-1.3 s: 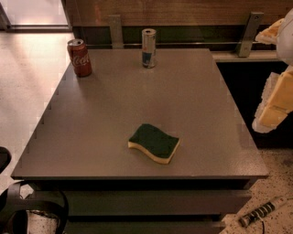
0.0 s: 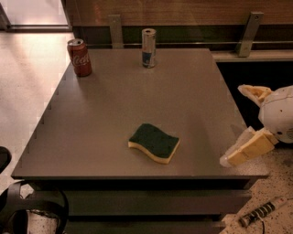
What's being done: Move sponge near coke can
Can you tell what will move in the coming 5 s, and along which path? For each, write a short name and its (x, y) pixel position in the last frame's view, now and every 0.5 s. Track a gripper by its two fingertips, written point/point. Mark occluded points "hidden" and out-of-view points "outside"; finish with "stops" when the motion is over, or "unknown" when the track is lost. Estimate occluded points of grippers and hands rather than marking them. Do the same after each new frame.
green and yellow sponge: (154, 143) (154, 143) (154, 143) (154, 143) (154, 143) (154, 143) (154, 143) (152, 143) (150, 143) (149, 143) (148, 128)
white robot gripper with yellow fingers: (240, 88)/(223, 162) (229, 93)/(211, 164) (219, 98)/(199, 166) (207, 105)/(185, 170) (193, 116)/(170, 178) (183, 120)/(162, 177) (173, 125)/(155, 175) (164, 130)/(149, 168) (160, 133)/(148, 161) (159, 133)/(148, 159) (158, 118)/(146, 142)

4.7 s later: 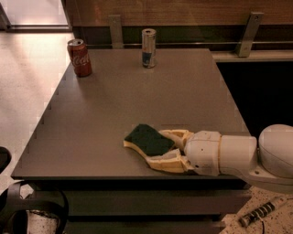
green and yellow sponge: (149, 143) (147, 119) (139, 95) (129, 78) (120, 71) (110, 72) (104, 74) (100, 76) (96, 81) (94, 82) (93, 82)
white robot gripper with yellow fingers: (159, 133)/(147, 159) (157, 110)/(144, 133) (150, 88)/(136, 107) (140, 72)/(126, 89) (131, 64)/(118, 81) (119, 64)/(110, 82) (112, 66)/(104, 84) (107, 68)/(101, 86) (103, 73)/(97, 91) (102, 73)/(96, 91) (101, 73)/(94, 93)

